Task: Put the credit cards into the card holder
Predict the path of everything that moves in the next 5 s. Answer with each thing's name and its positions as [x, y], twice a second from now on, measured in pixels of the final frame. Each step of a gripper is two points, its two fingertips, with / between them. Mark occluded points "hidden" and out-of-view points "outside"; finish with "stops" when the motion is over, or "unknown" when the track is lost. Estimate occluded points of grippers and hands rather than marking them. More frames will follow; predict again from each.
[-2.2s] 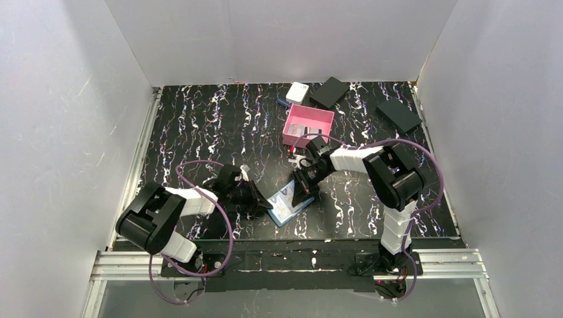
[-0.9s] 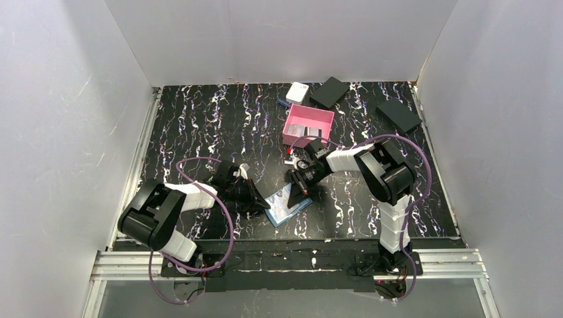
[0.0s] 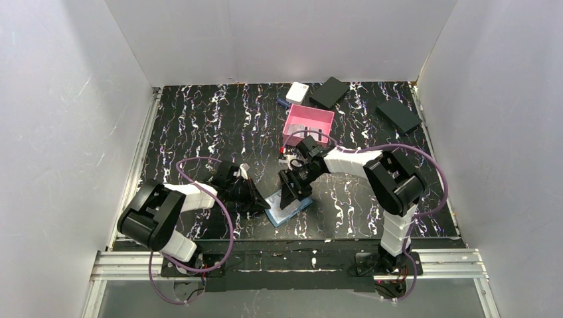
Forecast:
blue card holder: [289, 204] [288, 204] [288, 205] [288, 205] [288, 205] [288, 205] [287, 206] [286, 209] [284, 212] stops
silver credit card: [282, 205] [282, 205] [282, 205] [282, 205] [282, 205] [282, 205] [281, 207] [279, 211] [277, 214] [275, 215] [273, 216]
robot's right gripper: [281, 207]/[292, 205] [278, 209]/[289, 205] [278, 208]/[290, 202] [285, 201]/[293, 198] [290, 200]/[290, 200] [289, 197]/[289, 197] [289, 201]/[289, 201] [286, 205]/[286, 205] [285, 210]/[285, 210] [283, 212]/[284, 212] [277, 212]/[279, 213]

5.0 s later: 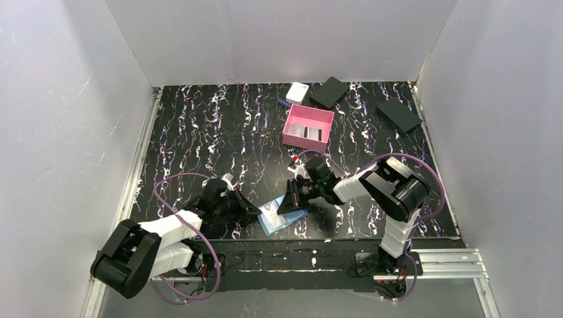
robot's right gripper: [277, 212]/[278, 213] [275, 211]/[281, 211] [276, 213]/[283, 211] [271, 215]/[277, 215] [271, 216]/[278, 214] [271, 214]/[279, 211] [268, 208]/[277, 206] [266, 209]/[273, 206] [266, 209]/[274, 205] [265, 209]/[274, 205] [265, 192]/[279, 188]

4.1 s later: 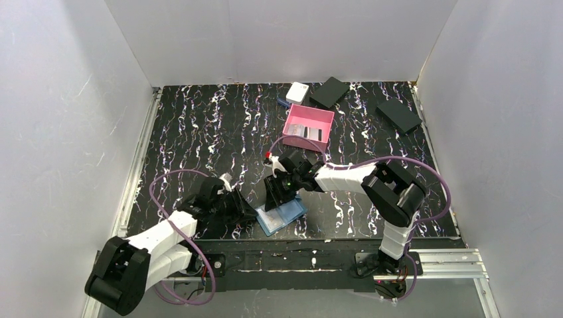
robot's left gripper: [254, 217]/[257, 215] [258, 217]/[258, 217] [247, 217]/[253, 214] [238, 209]/[254, 204] stops
robot's right gripper: [266, 209]/[274, 205] [265, 208]/[273, 205] [264, 179]/[280, 174] [288, 117]/[310, 119] [295, 127]/[308, 128] [297, 127]/[310, 128] [298, 127]/[305, 128] [301, 121]/[302, 121] [297, 121]/[297, 121] [290, 121]/[292, 122] [295, 125]/[296, 125]

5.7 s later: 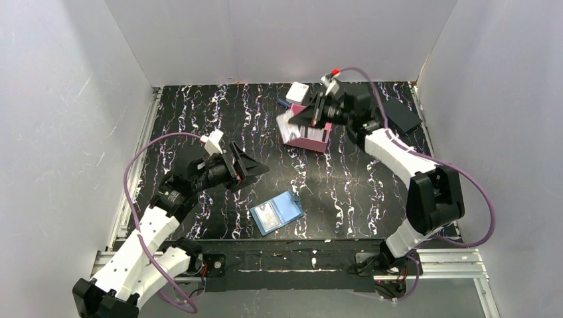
silver credit card: [288, 127] [273, 145] [266, 153] [263, 159] [262, 163] [262, 175] [267, 204] [268, 213] stops
robot's left gripper: [256, 177]/[267, 169] [259, 169]/[262, 165] [259, 166]/[260, 164] [258, 165]/[260, 163] [258, 164]/[258, 163] [259, 182]/[259, 182] [266, 210]/[266, 210] [264, 213]/[264, 213] stops
robot's right gripper: [289, 120]/[289, 120] [270, 144]/[270, 144] [265, 145]/[265, 145] [262, 151]/[262, 151] [261, 153]/[261, 153] [283, 164]/[290, 167] [294, 204]/[304, 201] [294, 207]/[305, 204] [289, 206]/[302, 200] [292, 202]/[299, 199] [291, 201]/[296, 199]

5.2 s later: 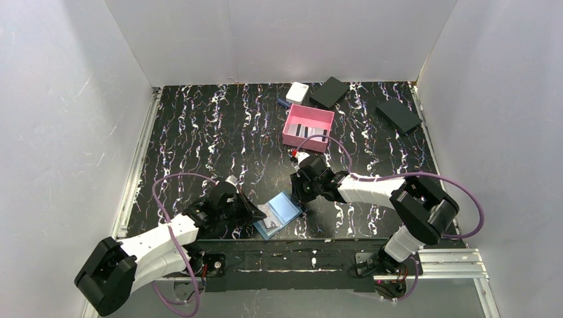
robot's right gripper: [291, 201]/[296, 199] [290, 206]/[295, 205] [300, 207]/[314, 204] [287, 210]/[290, 209] stops

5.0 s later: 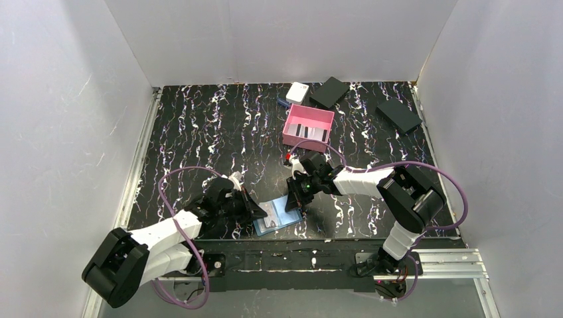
blue card holder: [277, 215] [278, 215] [278, 215] [278, 215] [278, 215] [278, 215] [278, 215] [268, 217] stops
silver credit card: [267, 220] [267, 220] [267, 220] [267, 220] [267, 220] [267, 220] [267, 220] [258, 221] stops
robot's left gripper: [267, 215]/[267, 215] [269, 217]/[269, 217] [270, 217]/[270, 217] [269, 214]/[269, 214] [270, 213]/[270, 213] [273, 214]/[273, 214] [274, 215]/[278, 212] [266, 215]/[276, 209] [270, 213]/[284, 206] [262, 216]/[280, 207] [267, 215]/[285, 205]

